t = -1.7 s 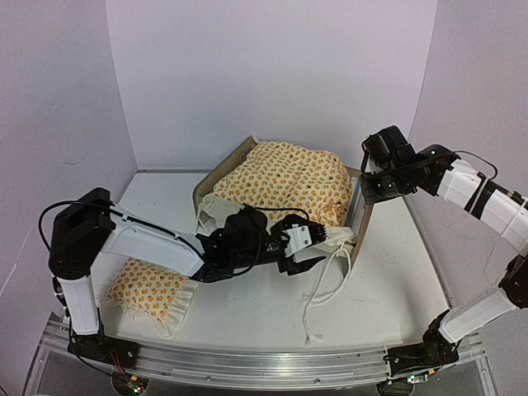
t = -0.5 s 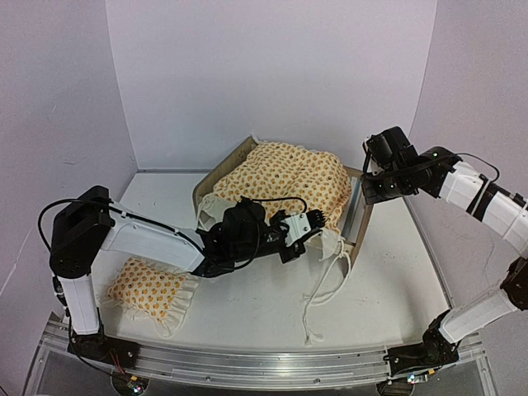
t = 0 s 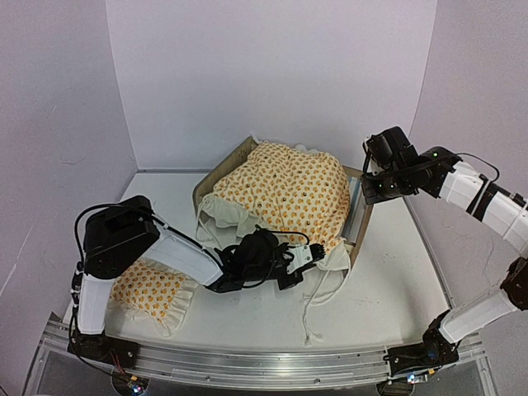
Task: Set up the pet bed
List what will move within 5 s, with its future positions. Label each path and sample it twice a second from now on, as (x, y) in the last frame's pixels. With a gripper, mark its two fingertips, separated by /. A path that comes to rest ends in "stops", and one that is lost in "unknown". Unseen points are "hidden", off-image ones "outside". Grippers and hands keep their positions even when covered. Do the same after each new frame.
wooden pet bed frame: (283, 204) (283, 204) (287, 203) (290, 202) (303, 207) (318, 213) (323, 216) (335, 219) (338, 219) (335, 217) (325, 211)
large orange-patterned ruffled cushion with ties: (285, 201) (285, 204) (287, 205) (289, 205) (299, 211) (310, 218) (316, 220) (336, 220) (341, 220) (335, 217) (322, 208)
robot's left gripper: (314, 264)/(314, 264) (288, 218)/(300, 245) (195, 163)/(220, 163) (212, 186)/(228, 185) (222, 203)/(237, 199) (214, 176)/(232, 172) (230, 215)/(246, 212) (269, 254)/(288, 260) (200, 154)/(224, 153) (189, 178)/(212, 177) (179, 178)/(203, 178)
robot's right gripper: (372, 189)/(372, 189) (374, 189)/(374, 189) (379, 188)/(379, 188) (377, 187)/(390, 186) (377, 181)/(407, 177) (393, 156)/(426, 151) (375, 165)/(402, 163) (361, 140)/(388, 135) (347, 111)/(380, 102) (243, 206)/(265, 191) (250, 213)/(252, 212)

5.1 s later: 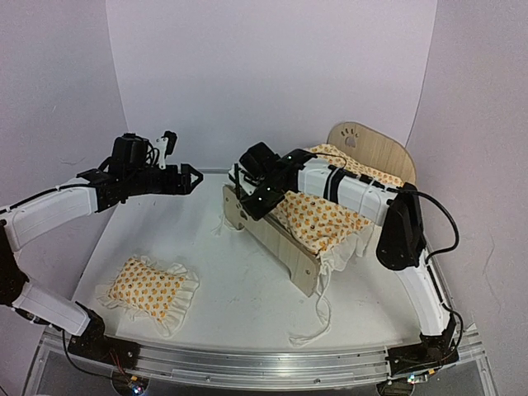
wooden pet bed frame: (322, 209) (310, 225) (312, 216) (322, 206) (323, 205) (321, 204) (321, 204) (306, 213) (280, 212) stops
large orange-patterned ruffled cushion with ties: (318, 205) (309, 222) (305, 215) (315, 205) (316, 204) (314, 202) (314, 202) (304, 212) (297, 213) stops
robot's left gripper: (178, 178)/(202, 177) (185, 181)/(207, 180) (201, 186)/(220, 183) (216, 169)/(235, 165) (225, 186)/(244, 179) (217, 182)/(236, 175) (213, 185)/(232, 180) (205, 180)/(225, 177) (216, 192)/(235, 191) (204, 176)/(226, 179) (180, 187)/(203, 188)
robot's right gripper: (250, 215)/(252, 213) (285, 274)/(286, 269) (305, 272)/(305, 266) (310, 234)/(336, 203) (359, 232)/(392, 252) (346, 245)/(363, 269) (344, 249)/(355, 267) (366, 263)/(369, 266) (370, 213)/(374, 214) (371, 191)/(396, 185) (234, 204)/(252, 170)

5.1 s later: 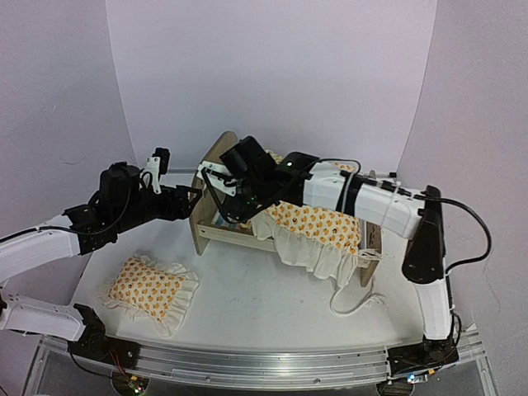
large orange-patterned ruffled cushion with ties: (299, 210) (300, 210) (303, 210) (312, 209) (311, 209) (311, 209) (309, 209) stops
robot's left gripper: (177, 192)/(200, 193) (166, 206)/(189, 206) (177, 210)/(197, 211) (216, 204)/(234, 210) (251, 191)/(271, 192) (250, 176)/(251, 176) (246, 161)/(247, 162) (242, 164)/(243, 164) stops
robot's right gripper: (230, 207)/(245, 175) (237, 213)/(243, 195) (239, 194)/(239, 194) (268, 163)/(268, 163) (266, 161)/(266, 161) (267, 159)/(270, 162) (278, 174)/(297, 171) (211, 241)/(225, 229) (238, 206)/(259, 196) (249, 193)/(260, 190) (243, 205)/(243, 205)

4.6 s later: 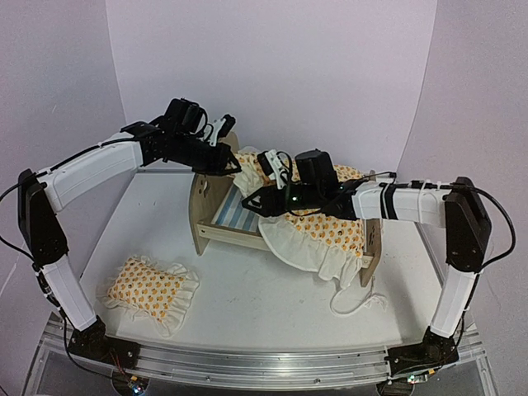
large orange-patterned ruffled cushion with ties: (306, 210) (305, 208) (304, 207) (304, 207) (303, 208) (300, 210) (297, 212) (291, 213) stops
robot's left gripper: (239, 169)/(241, 169) (236, 166)/(244, 167) (200, 185)/(212, 188) (237, 197)/(242, 200) (243, 200)/(246, 202) (237, 203)/(238, 203) (218, 198)/(219, 199) (196, 165)/(197, 165) (172, 217)/(173, 217) (168, 205)/(169, 205) (165, 192)/(166, 192)
robot's right gripper: (243, 204)/(252, 202) (240, 200)/(241, 200) (237, 174)/(238, 174) (238, 171)/(238, 172) (237, 173)/(237, 173) (236, 178)/(236, 178) (237, 201)/(237, 202) (236, 230)/(241, 234) (223, 238)/(235, 222) (212, 260)/(213, 226) (222, 249)/(222, 231)

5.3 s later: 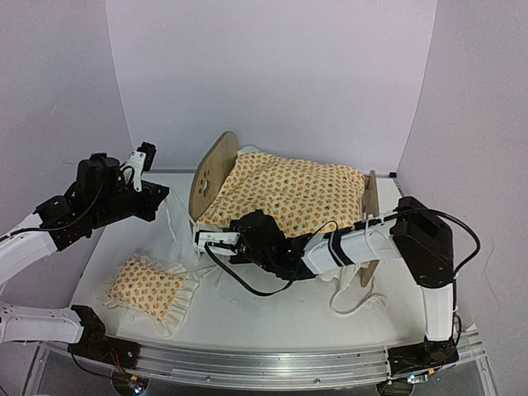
large orange-patterned ruffled cushion with ties: (288, 213) (297, 209) stops
robot's left gripper: (166, 191)/(166, 191) (193, 188)/(194, 188) (213, 163)/(213, 163) (215, 177)/(215, 178) (206, 189)/(211, 194) (211, 174)/(211, 174) (211, 173)/(211, 174) (209, 189)/(209, 189) (209, 197)/(209, 197) (215, 178)/(215, 178) (208, 205)/(215, 215)
robot's right gripper: (226, 231)/(226, 230) (251, 188)/(251, 188) (259, 185)/(260, 184) (258, 186)/(258, 186) stops

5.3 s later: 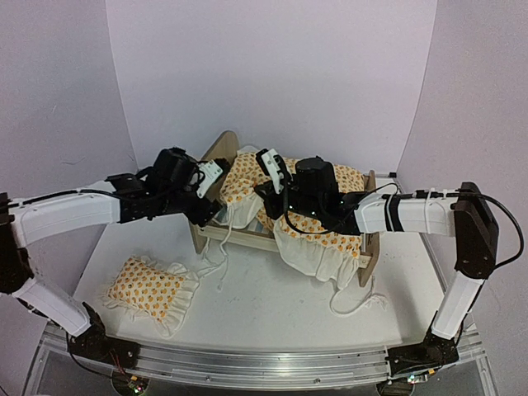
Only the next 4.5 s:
robot's left gripper: (201, 189)/(221, 209) (189, 250)/(203, 249) (200, 250)/(211, 249) (203, 258)/(214, 256) (212, 253)/(212, 253) (192, 234)/(192, 234) (176, 198)/(177, 198) (161, 193)/(162, 193) (177, 220)/(195, 221) (184, 237)/(202, 236)
robot's right gripper: (257, 188)/(257, 188) (257, 187)/(257, 187) (256, 188)/(256, 188) (256, 188)/(256, 188) (256, 188)/(256, 188) (256, 190)/(256, 190) (245, 206)/(249, 202) (229, 225)/(243, 213) (215, 262)/(231, 248) (215, 267)/(233, 256)

